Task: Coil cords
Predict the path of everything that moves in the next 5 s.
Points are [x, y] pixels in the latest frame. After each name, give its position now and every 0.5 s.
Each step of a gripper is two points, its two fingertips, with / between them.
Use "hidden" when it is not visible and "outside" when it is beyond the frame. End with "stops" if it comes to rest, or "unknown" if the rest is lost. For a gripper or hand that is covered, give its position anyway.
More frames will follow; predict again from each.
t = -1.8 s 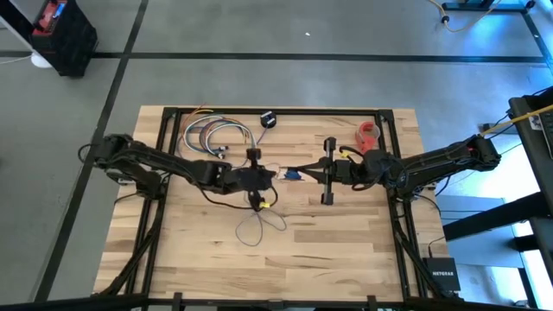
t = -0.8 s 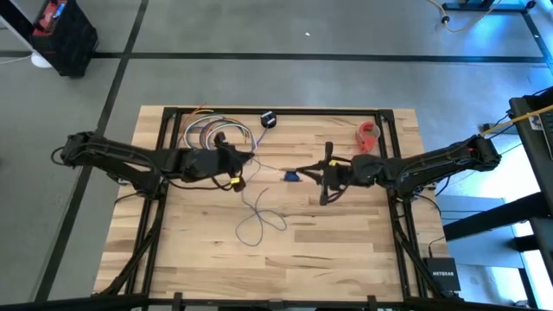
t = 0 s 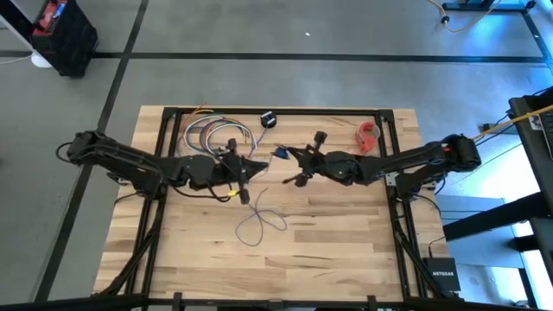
blue wire spool: [281, 152] [276, 149] [271, 145] [278, 138] [299, 126] [311, 122] [307, 130] [305, 132] stops
thin grey-blue cord: [258, 205] [261, 205] [262, 203] [263, 202] [268, 199] stops
robot's left gripper: [268, 167]/[268, 167] [282, 174]/[282, 174] [289, 172]/[289, 172] [289, 169]/[289, 170] [288, 167]/[288, 167] [286, 167]/[286, 167] [284, 169]/[284, 171] [283, 173]/[284, 185] [292, 175]/[293, 186] [293, 175]/[294, 185] [293, 176]/[293, 177]
robot's right gripper: [288, 148]/[288, 147] [283, 146]/[283, 146] [277, 143]/[277, 142] [287, 132]/[287, 132] [300, 126]/[300, 126] [317, 122]/[317, 122] [313, 127]/[313, 126] stops

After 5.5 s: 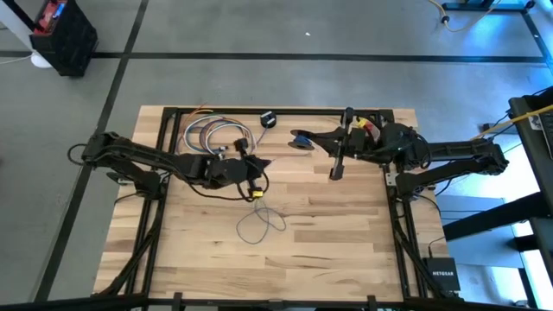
blue wire spool: [302, 140] [297, 149] [289, 148] [279, 139] [275, 134] [286, 132] [302, 127] [303, 128] [302, 129] [302, 130] [297, 140]
robot's left gripper: [271, 161]/[271, 161] [244, 142]/[244, 142] [235, 135]/[235, 135] [269, 151]/[269, 151] [291, 169]/[291, 169] [291, 162]/[291, 162] [285, 166]/[285, 166] [285, 164]/[286, 170] [282, 167]/[283, 179] [283, 169]/[283, 171] [270, 152]/[270, 152]
robot's right gripper: [309, 136]/[309, 136] [304, 144]/[304, 143] [296, 145]/[296, 145] [284, 135]/[284, 135] [282, 130]/[282, 129] [294, 127]/[294, 127] [314, 121]/[314, 120] [310, 125]/[310, 124] [309, 126]/[309, 126] [309, 126]/[309, 126] [306, 135]/[306, 134]

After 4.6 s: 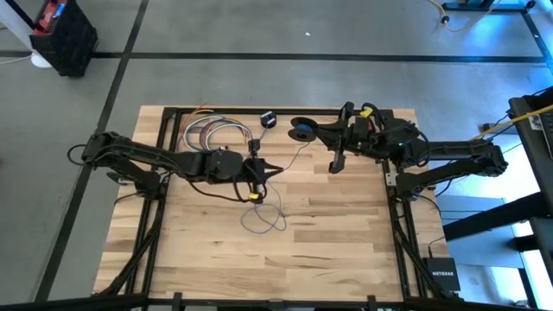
blue wire spool: [302, 130] [296, 143] [289, 145] [283, 141] [287, 139] [287, 137] [283, 134] [280, 132] [288, 134] [296, 133] [297, 138]
robot's left gripper: [283, 169]/[283, 170] [265, 149]/[265, 149] [245, 130]/[245, 130] [257, 145]/[257, 145] [254, 137]/[254, 137] [253, 134]/[253, 135] [268, 151]/[269, 151] [293, 161]/[293, 162] [296, 164]/[296, 164] [295, 161]/[295, 162] [288, 156]/[288, 156]
robot's right gripper: [309, 126]/[309, 126] [304, 138]/[304, 137] [295, 140]/[295, 140] [290, 132]/[290, 131] [292, 141]/[292, 140] [296, 136]/[296, 135] [292, 128]/[292, 128] [289, 128]/[289, 128] [295, 127]/[295, 127] [305, 130]/[305, 130] [305, 133]/[305, 133]

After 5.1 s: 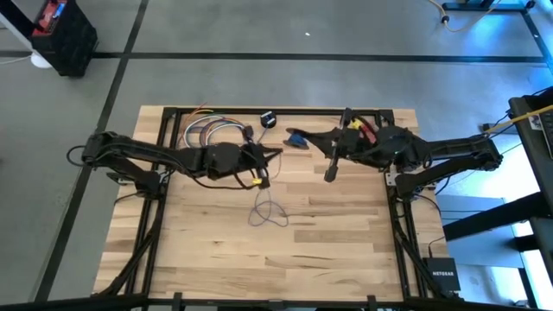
blue wire spool: [296, 139] [287, 146] [285, 146] [283, 145] [275, 136] [275, 135] [287, 126] [296, 114] [291, 122] [289, 125] [288, 127]
thin grey-blue cord: [270, 194] [270, 181] [264, 185] [258, 189] [262, 190] [267, 190] [270, 189] [284, 187] [290, 196] stops
robot's left gripper: [283, 151]/[283, 151] [262, 139]/[262, 139] [254, 140]/[254, 140] [255, 139]/[255, 139] [279, 154]/[279, 154] [289, 158]/[289, 158] [288, 160]/[288, 160] [285, 163]/[285, 163] [292, 165]/[293, 174] [303, 161]/[304, 170] [303, 165]/[303, 165]
robot's right gripper: [304, 136]/[304, 136] [295, 141]/[295, 141] [298, 136]/[298, 136] [292, 140]/[292, 139] [284, 130]/[284, 130] [285, 127]/[285, 127] [296, 119]/[296, 119] [302, 113]/[302, 112] [298, 119]/[298, 118] [297, 120]/[297, 119] [294, 124]/[294, 124]

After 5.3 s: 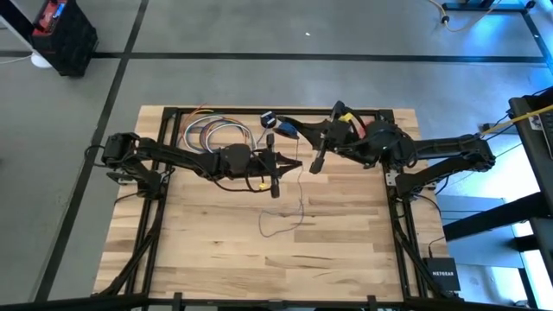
blue wire spool: [288, 128] [290, 146] [295, 164] [296, 169] [295, 165] [292, 161] [288, 156] [287, 155] [291, 157] [295, 164] [295, 168]
thin grey-blue cord: [289, 200] [289, 212] [289, 217] [288, 216] [286, 214] [286, 214] [289, 216] [289, 217] [291, 217] [292, 217] [287, 207]
robot's left gripper: [302, 165]/[302, 165] [293, 162]/[293, 162] [287, 161]/[288, 162] [273, 152]/[273, 153] [268, 153]/[268, 153] [276, 160]/[277, 161] [293, 170]/[293, 170] [301, 175]/[301, 175] [299, 177]/[299, 177] [294, 176]/[294, 176] [280, 161]/[280, 161]
robot's right gripper: [294, 123]/[294, 123] [298, 134]/[298, 133] [300, 167]/[300, 167] [301, 168]/[302, 168] [303, 165]/[304, 164] [295, 155]/[295, 155] [295, 150]/[295, 150] [293, 149]/[293, 148] [293, 149]/[293, 149] [302, 160]/[302, 160] [301, 166]/[301, 165]

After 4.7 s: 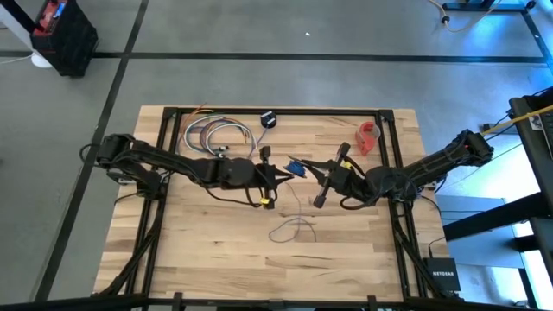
blue wire spool: [296, 168] [294, 168] [286, 156] [285, 155] [285, 155] [287, 158] [286, 158] [286, 162] [285, 167] stops
thin grey-blue cord: [292, 218] [284, 200] [283, 199] [283, 199] [283, 200] [284, 203] stops
robot's left gripper: [293, 175]/[293, 175] [273, 153]/[273, 153] [269, 149]/[269, 149] [275, 153]/[275, 153] [277, 151]/[277, 152] [283, 155]/[283, 156] [279, 156]/[280, 167] [276, 161]/[277, 167] [277, 168]/[277, 168] [279, 169]/[279, 169] [278, 175]/[278, 175]
robot's right gripper: [302, 162]/[302, 162] [300, 165]/[300, 164] [293, 151]/[293, 150] [290, 149]/[290, 149] [292, 148]/[292, 148] [291, 149]/[291, 149] [291, 150]/[291, 150] [287, 156]/[287, 156] [284, 163]/[285, 160] [294, 165]/[295, 159] [291, 171]/[292, 164]

